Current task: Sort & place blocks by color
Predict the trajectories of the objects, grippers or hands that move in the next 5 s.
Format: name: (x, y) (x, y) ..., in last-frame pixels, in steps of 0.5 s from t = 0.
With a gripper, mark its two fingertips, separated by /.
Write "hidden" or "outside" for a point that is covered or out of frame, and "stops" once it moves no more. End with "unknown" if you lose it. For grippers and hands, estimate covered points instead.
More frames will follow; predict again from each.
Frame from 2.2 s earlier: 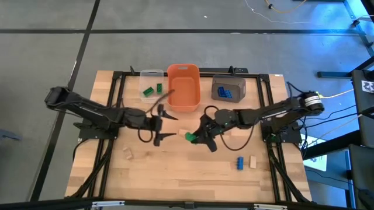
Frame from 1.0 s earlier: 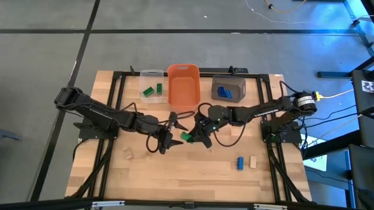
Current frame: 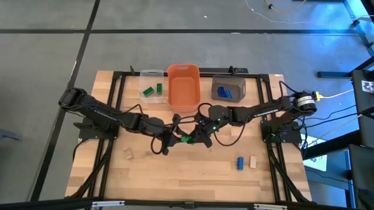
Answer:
green toy brick: (186, 139) (173, 123) (159, 108) (151, 100) (152, 98) (151, 92) (151, 85) (151, 82) stops
robot's left gripper: (189, 137)/(188, 140) (176, 125)/(175, 129) (159, 105)/(159, 108) (152, 101)/(152, 103) (154, 96)/(155, 98) (145, 83)/(148, 84) (146, 82)/(150, 84) (152, 71)/(157, 74) (162, 95)/(163, 101) (162, 107)/(163, 116) (162, 107)/(162, 116)
robot's right gripper: (187, 142)/(187, 138) (204, 134)/(205, 127) (209, 122)/(210, 116) (208, 114)/(209, 103) stops

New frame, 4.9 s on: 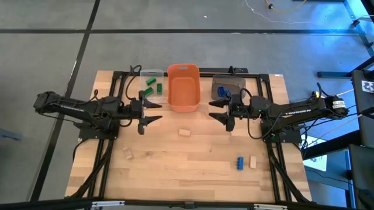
blue toy brick: (240, 163) (240, 163) (240, 163) (240, 163) (240, 163) (240, 163) hidden hidden (198, 113) hidden hidden
robot's right gripper: (209, 114)/(209, 104) (209, 114)/(209, 104) (208, 117)/(208, 107) (214, 131)/(217, 126) (236, 159)/(246, 158) (234, 163)/(246, 162) (239, 163)/(243, 163) (225, 150)/(227, 148) (195, 119)/(194, 116) (196, 116)/(195, 113) (199, 105)/(201, 103)

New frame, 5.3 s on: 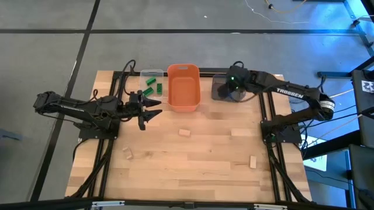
wooden block: (185, 133) (185, 133) (185, 133) (185, 133) (185, 133) (185, 133) (185, 133) (185, 133) (184, 133) (177, 122) (167, 109)
robot's left gripper: (161, 103)/(162, 110) (161, 103)/(162, 110) (161, 103)/(162, 110) (162, 105)/(162, 112) (162, 106)/(162, 114) (169, 113)/(170, 121) (184, 128)/(183, 137) (185, 127)/(184, 136) (183, 129)/(182, 137) (176, 126)/(176, 130) (165, 108)/(166, 112)
robot's right gripper: (226, 85)/(229, 83) (233, 88)/(236, 88) (226, 85)/(237, 84) (209, 104)/(212, 96) (206, 125)/(206, 109) stops

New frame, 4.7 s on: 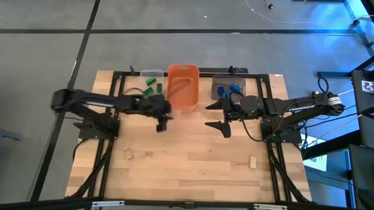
wooden block: (172, 114) (162, 107) (164, 102) (177, 93) hidden hidden (179, 94) stops
robot's left gripper: (173, 115)/(173, 119) (161, 106)/(161, 111) (161, 105)/(161, 109) (175, 92)/(177, 95) (177, 92)/(179, 96) (177, 87)/(181, 95) (177, 84)/(181, 92) (167, 115)/(168, 125) stops
robot's right gripper: (205, 124)/(206, 109) (205, 123)/(205, 108) (205, 123)/(205, 108) (204, 120)/(205, 105) (204, 119)/(206, 105) (204, 119)/(205, 105) (204, 118)/(206, 104) (203, 118)/(205, 105) (204, 119)/(205, 108) (215, 137)/(222, 133) (244, 158)/(258, 156)

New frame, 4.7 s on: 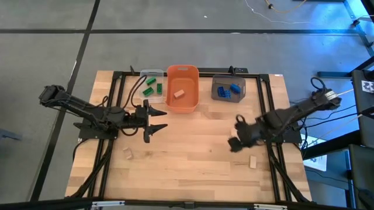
wooden block: (252, 162) hidden hidden hidden hidden hidden (188, 122) (183, 123) (181, 124) (174, 114) (166, 103)
robot's left gripper: (167, 114)/(168, 124) (167, 114)/(168, 124) (167, 112)/(168, 123) (167, 111)/(168, 121) (167, 113)/(168, 123) (169, 117)/(169, 124) (176, 114)/(176, 123) (181, 117)/(181, 126) (186, 118)/(187, 128) (185, 120)/(185, 125) (170, 103)/(171, 107)
robot's right gripper: (230, 150)/(241, 147) (247, 162)/(262, 161) (246, 163)/(260, 162) (244, 165)/(254, 164) (226, 161)/(229, 160) (194, 131)/(194, 129) (190, 127)/(190, 123) (183, 127)/(183, 123) (182, 130)/(182, 125) (183, 129)/(183, 123) (203, 130)/(207, 119)

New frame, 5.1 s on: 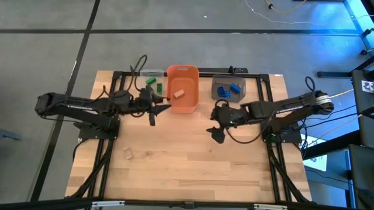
wooden block: (167, 101) (177, 88) hidden hidden (185, 106) stops
robot's left gripper: (170, 100)/(171, 104) (183, 86)/(185, 89) (182, 90)/(185, 94) (181, 86)/(186, 92) (186, 104)/(188, 114) (172, 116)/(172, 126) (169, 114)/(168, 125) (159, 128)/(157, 139) (133, 149)/(126, 158) (131, 150)/(124, 158) (132, 152)/(130, 155)
robot's right gripper: (207, 131)/(210, 120) (210, 122)/(216, 115) (206, 121)/(213, 115) (206, 121)/(212, 114) (204, 120)/(210, 113) (200, 125)/(201, 115) (200, 129)/(200, 116) stops

